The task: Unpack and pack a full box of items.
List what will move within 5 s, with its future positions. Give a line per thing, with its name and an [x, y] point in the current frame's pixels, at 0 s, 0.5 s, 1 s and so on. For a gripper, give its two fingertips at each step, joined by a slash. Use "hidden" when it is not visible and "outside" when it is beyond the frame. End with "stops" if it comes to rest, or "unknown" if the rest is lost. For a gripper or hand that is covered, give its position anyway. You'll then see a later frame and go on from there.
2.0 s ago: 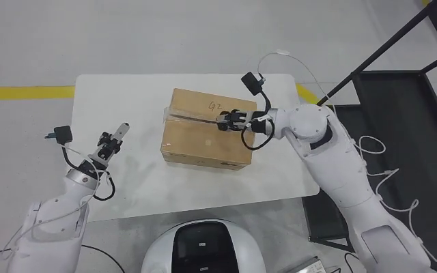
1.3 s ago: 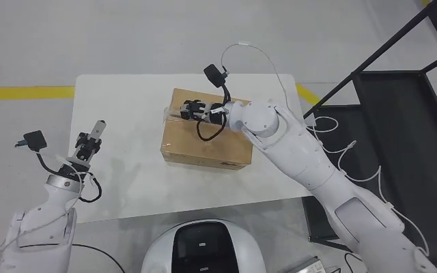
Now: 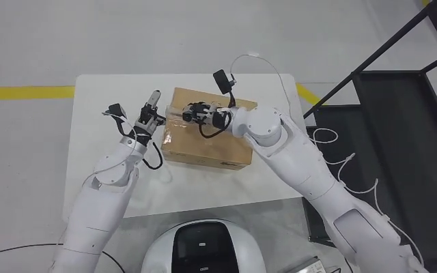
robot's left gripper: [164, 112]/[158, 91] [152, 113]/[143, 92] [160, 104]/[152, 83] [160, 105]/[149, 85] [140, 104]/[128, 85] [137, 108]/[124, 89] [106, 113]/[92, 95] [95, 118]/[81, 101] stops
robot's right gripper: [181, 107]/[181, 107] [172, 105]/[173, 105] [176, 96]/[176, 96] [175, 104]/[175, 104] [163, 105]/[163, 106] [159, 100]/[159, 100] [171, 105]/[171, 106] [170, 107]/[170, 108] [183, 110]/[183, 110] [202, 118]/[202, 118] [209, 126]/[217, 133]

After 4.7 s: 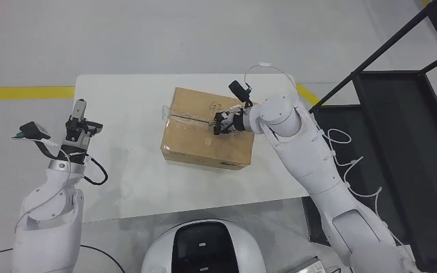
robot's left gripper: [95, 118]/[81, 101] [95, 118]/[81, 101] [95, 118]/[81, 101] [95, 118]/[81, 101] [95, 118]/[81, 101] [95, 118]/[81, 101] [95, 118]/[81, 101] [95, 118]/[81, 101] [95, 118]/[81, 101] [89, 113]/[81, 99] [40, 101]/[60, 93]
robot's right gripper: [205, 120]/[211, 125] [210, 129]/[221, 139] [204, 118]/[205, 118] [203, 118]/[204, 119] [228, 125]/[228, 125] [252, 128]/[252, 128] [226, 124]/[226, 124] [248, 123]/[249, 123] [251, 83]/[260, 91] [254, 86]/[287, 91] [265, 86]/[302, 88]

